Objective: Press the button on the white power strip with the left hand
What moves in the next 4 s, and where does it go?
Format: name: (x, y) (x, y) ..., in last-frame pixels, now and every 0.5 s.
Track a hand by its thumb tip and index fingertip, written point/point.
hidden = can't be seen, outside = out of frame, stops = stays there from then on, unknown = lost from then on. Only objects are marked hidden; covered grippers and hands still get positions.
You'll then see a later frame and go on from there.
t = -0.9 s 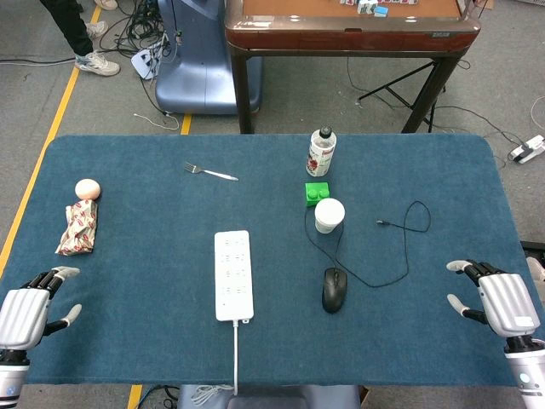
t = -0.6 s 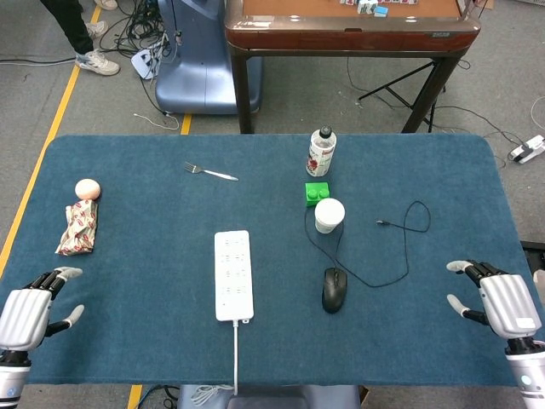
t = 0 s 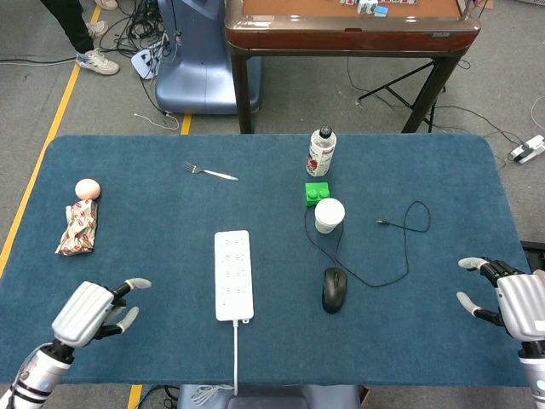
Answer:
left robot hand: (137, 308)/(151, 285) (185, 320)/(207, 304) (211, 322)/(232, 308) (217, 318)/(238, 303) (218, 319)/(238, 303) (218, 316)/(238, 302) (215, 314)/(235, 300) (186, 301)/(205, 281) (115, 291)/(127, 270)
right robot hand: (458, 294)/(459, 263) (471, 292)/(474, 262) (485, 291)/(491, 260) (488, 290)/(494, 258) (488, 290)/(494, 258) (488, 290)/(494, 258) (487, 290)/(493, 258) (481, 290)/(486, 259) (470, 293)/(471, 263)

